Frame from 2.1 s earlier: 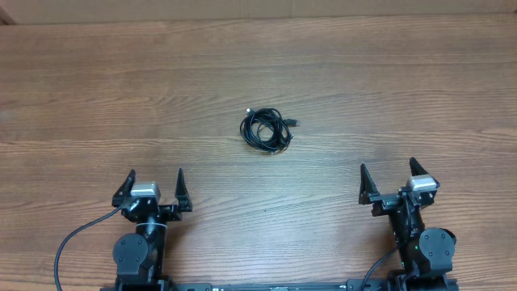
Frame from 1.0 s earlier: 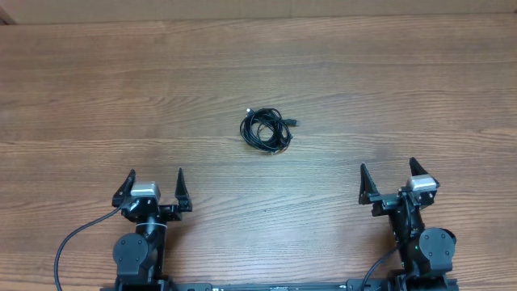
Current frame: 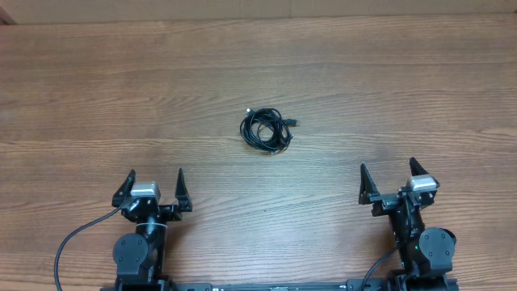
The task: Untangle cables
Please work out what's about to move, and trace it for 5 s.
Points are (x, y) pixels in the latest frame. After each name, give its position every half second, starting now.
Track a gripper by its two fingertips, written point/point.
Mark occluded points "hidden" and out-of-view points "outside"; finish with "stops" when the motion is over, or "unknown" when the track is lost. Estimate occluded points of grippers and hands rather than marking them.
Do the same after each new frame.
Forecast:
robot's left gripper: (136, 172)/(180, 170) (137, 171)/(180, 169) (192, 175)/(217, 185) (173, 170)/(209, 198) (161, 146)/(204, 159) (177, 138)/(216, 134) (215, 134)/(251, 131) (231, 148)/(264, 142) (225, 146)/(258, 138) (233, 142)/(265, 134) (241, 133)/(251, 130)
robot's right gripper: (365, 166)/(409, 159) (365, 166)/(409, 159) (330, 199)/(351, 172) (350, 203)/(368, 168) (365, 187)/(401, 153) (341, 161)/(369, 140) (292, 173)/(318, 161) (281, 166)/(308, 164) (278, 160)/(307, 162) (271, 167)/(302, 169) (273, 175)/(304, 177)

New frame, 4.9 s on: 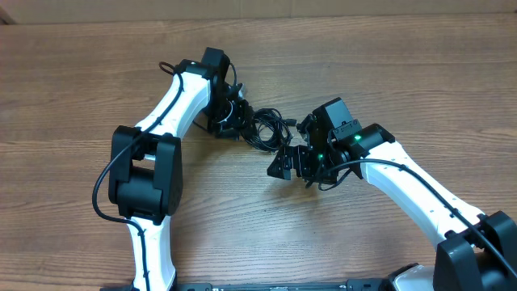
short black cable: (267, 129) (267, 129) (266, 130) (253, 116) (280, 84) (285, 55) (271, 42) (234, 40) (192, 40) (140, 44) (104, 59)
black USB cable: (268, 130) (268, 130) (267, 130) (251, 122) (275, 115) (280, 117) (279, 121) stops
long black cable: (266, 131) (266, 131) (265, 132) (247, 125) (273, 118) (278, 115) (272, 111) (269, 110) stops
robot's left gripper: (240, 136)/(255, 132) (239, 131)/(249, 128) (243, 131)/(243, 131) (260, 99)/(260, 99) (273, 47)/(273, 47) (262, 6)/(262, 6) outside outside outside outside (17, 32)/(32, 25)
robot's right gripper: (272, 174)/(303, 177) (273, 175)/(304, 177) (273, 175)/(304, 178) (279, 170)/(313, 176) (281, 172)/(315, 179) (288, 178)/(323, 185) (296, 174)/(333, 183) (297, 174)/(333, 183) (298, 176)/(334, 186) (297, 177)/(334, 187) (294, 172)/(331, 181)

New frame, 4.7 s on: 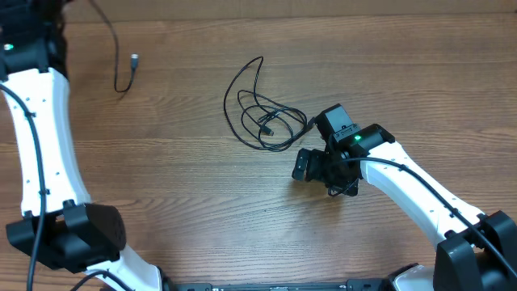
short black cable: (113, 46) (95, 70) (83, 83) (79, 82) (75, 82) (72, 83) stops
robot's left gripper: outside (41, 69)/(62, 61) (82, 100)/(107, 89) (96, 103)/(113, 95) (86, 92)/(87, 92) (50, 85)/(85, 69) (117, 80)/(138, 62) (192, 80)/(204, 68) (224, 73)/(247, 86) (245, 85)/(272, 109) (251, 101)/(273, 118)
robot's right gripper: (297, 177)/(333, 187) (295, 172)/(331, 182) (296, 175)/(332, 184) (296, 175)/(332, 184) (296, 175)/(332, 185) (296, 175)/(332, 185) (307, 165)/(342, 178) (373, 143)/(401, 170) stops

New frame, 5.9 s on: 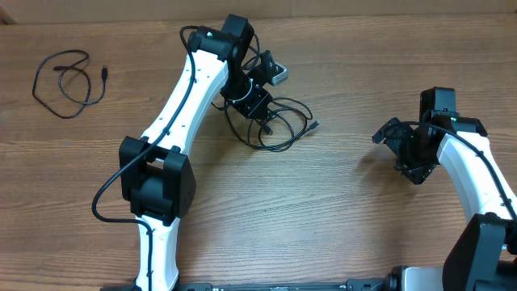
black USB cable: (279, 119) (273, 77) (271, 51) (249, 36) (163, 48) (64, 86) (34, 129) (23, 156) (24, 175) (37, 179) (48, 183)
robot's left gripper: (266, 116)/(266, 116) (292, 44)/(292, 44) outside outside outside (0, 21)/(0, 21) outside outside outside (2, 163)/(2, 163) (38, 199)/(38, 198)

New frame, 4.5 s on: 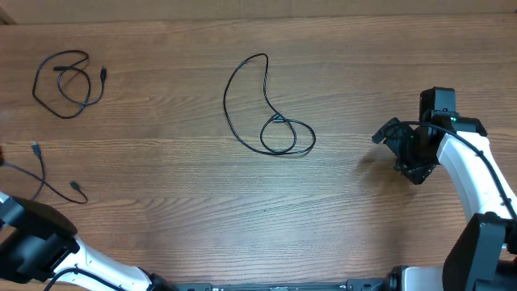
black USB cable: (37, 179) (48, 183) (60, 188) (59, 186) (57, 184) (51, 181) (48, 178) (48, 178) (48, 178) (46, 176) (41, 170)
robot's left gripper: (2, 163)/(2, 163) (38, 199)/(38, 198) (60, 189)/(60, 188) (70, 169)/(70, 169) (79, 179)/(80, 178) (47, 164)/(47, 164) (58, 142)/(59, 142) (64, 164)/(82, 150) (52, 174)/(76, 158) (78, 195)/(85, 191) (55, 200)/(55, 200)

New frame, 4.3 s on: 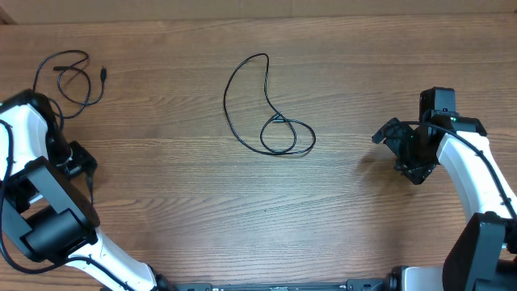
black USB cable: (48, 178) (43, 172) (38, 166) (35, 162) (40, 166) (46, 167) (52, 163) (55, 160) (58, 157) (57, 157) (52, 158)
robot's left gripper: (65, 197)/(92, 180) (73, 200)/(73, 200) (37, 166)/(37, 166) (43, 153)/(43, 153) (73, 174)/(79, 172) (73, 169)/(100, 156) (93, 160)/(126, 140) (71, 194)/(97, 164) (70, 195)/(86, 169) (78, 180)/(78, 180) (65, 179)/(65, 179)

